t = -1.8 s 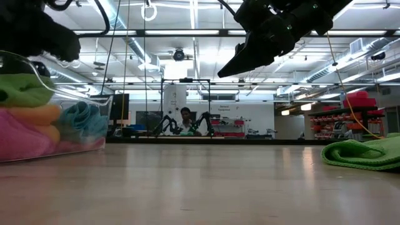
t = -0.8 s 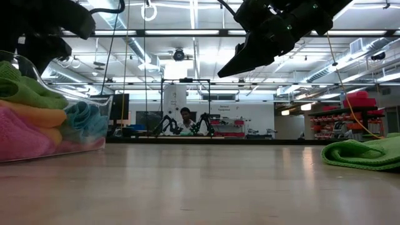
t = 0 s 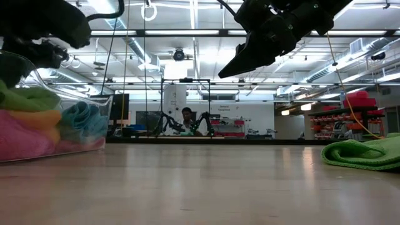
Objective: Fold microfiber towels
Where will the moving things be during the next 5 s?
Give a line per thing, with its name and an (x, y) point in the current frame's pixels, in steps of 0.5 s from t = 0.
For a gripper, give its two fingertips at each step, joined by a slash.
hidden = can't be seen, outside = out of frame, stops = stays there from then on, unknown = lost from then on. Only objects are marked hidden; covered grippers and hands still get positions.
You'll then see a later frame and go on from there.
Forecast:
folded green microfiber towel: (26, 97) (26, 93) (26, 89) stops
green microfiber towel: (366, 154) (366, 154) (366, 154) (366, 154) (366, 154) (366, 154) (365, 154) (362, 154) (346, 148) (263, 103) (252, 121)
robot's left gripper: outside outside (76, 67)/(50, 51) (154, 53)/(143, 48) (182, 53)/(183, 52) (190, 50)/(190, 49) (193, 53)/(194, 52) (192, 55)/(193, 54) (188, 58)/(188, 58) (174, 69)/(173, 69) (166, 74)/(165, 74)
robot's right gripper: (224, 74)/(220, 77) (224, 74)/(220, 77) (228, 78)/(223, 81) (237, 90)/(233, 93) (251, 103)/(248, 104) (333, 116)/(319, 118) (343, 127)/(317, 122) (348, 157)/(320, 145) (301, 134)/(300, 133) (254, 48)/(254, 48) (261, 100)/(261, 100)

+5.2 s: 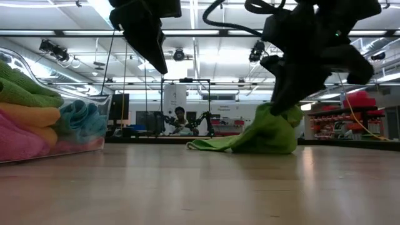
green microfiber towel: (256, 134) (263, 135) (266, 138) (269, 139) (271, 139) (274, 134) (273, 121) (268, 106) (300, 75) (301, 72) (292, 79)
robot's left gripper: (166, 74)/(165, 73) (171, 71)/(170, 70) (171, 71)/(170, 70) (171, 71)/(170, 70) (171, 70)/(171, 69) (174, 68)/(173, 67) (176, 65)/(174, 63) (191, 92)/(189, 95) (226, 74)/(224, 67) (246, 48)/(243, 39) (247, 49)/(247, 42)
robot's right gripper: (271, 113)/(270, 113) (284, 115)/(280, 115) (287, 123)/(280, 122) (304, 130)/(297, 129) (307, 131)/(297, 130) (311, 125)/(307, 125) (306, 88)/(303, 89) (286, 30)/(283, 32) outside outside outside

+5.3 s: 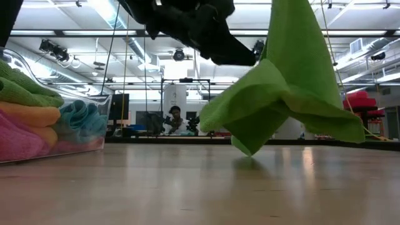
green microfiber towel: (285, 84) (286, 85) (285, 85) (285, 86) (270, 91) (217, 91) (199, 96) (181, 101) (166, 105) (162, 106) (163, 106)
robot's left gripper: (254, 60)/(254, 54) (262, 72)/(259, 63) (247, 119)/(245, 118) (246, 131)/(246, 131) (199, 78)/(199, 78) (176, 44)/(175, 44) (167, 36)/(166, 36) outside outside outside (170, 3)/(169, 1)
robot's right gripper: outside outside outside outside outside (267, 26)/(266, 25) (275, 32)/(273, 32) outside (273, 18)/(268, 22) (265, 98)/(254, 96) (266, 132)/(256, 126)

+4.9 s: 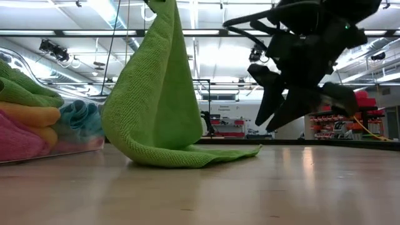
green microfiber towel: (162, 106) (164, 106) (165, 105) (175, 110) (214, 125) (235, 103) (236, 97) (236, 92) (235, 90) (234, 88) (228, 81)
robot's left gripper: (170, 1)/outside (172, 2)/(171, 0) (172, 1)/(171, 0) (173, 4)/(171, 2) (172, 53)/(169, 50) (193, 31)/(190, 25) (220, 26)/(219, 19) (212, 39)/(211, 31) (187, 19)/(180, 8) (197, 41)/(196, 35) (204, 26)/(204, 20)
robot's right gripper: (268, 130)/(257, 124) (265, 146)/(254, 139) (258, 154)/(249, 148) (255, 136)/(254, 136) (267, 60)/(267, 60) (253, 12)/(253, 12) outside outside (243, 4)/(243, 5) outside outside

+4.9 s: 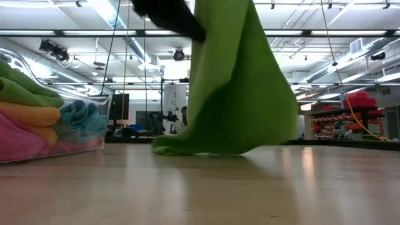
green microfiber towel: (234, 86) (214, 67) (209, 72) (207, 86) (207, 87) (201, 87) (190, 90) (189, 115) (189, 135) (190, 137) (196, 139)
robot's left gripper: (203, 43)/(204, 39) outside (206, 1)/outside outside (205, 10)/(219, 0) (206, 14)/(211, 11) outside (189, 85)/(189, 85) (190, 88)/(194, 91) (165, 94)/(160, 90) (165, 134)/(166, 137)
robot's right gripper: outside outside outside outside outside outside outside (301, 53)/(300, 54) (294, 108)/(294, 108) (289, 111)/(289, 111) (285, 109)/(285, 109)

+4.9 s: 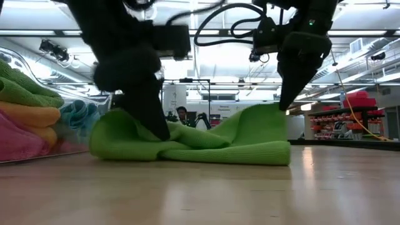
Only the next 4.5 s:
green microfiber towel: (195, 139) (199, 139) (202, 137) (203, 138) (209, 137) (215, 137) (218, 136) (225, 134) (231, 134) (232, 133)
robot's left gripper: (165, 135)/(165, 138) (167, 128)/(168, 131) (166, 119)/(170, 126) (177, 110)/(178, 115) (172, 140)/(171, 149) (195, 127)/(198, 134) (194, 127)/(201, 137) (183, 128)/(188, 137) (179, 127)/(180, 135) (171, 125)/(170, 132)
robot's right gripper: (283, 109)/(283, 109) (292, 108)/(292, 108) (293, 108)/(292, 108) (294, 105)/(294, 105) (292, 101)/(291, 101) (292, 101)/(292, 101) (295, 98)/(295, 98) (312, 98)/(312, 98) (331, 95)/(331, 96) (330, 95)/(329, 95)

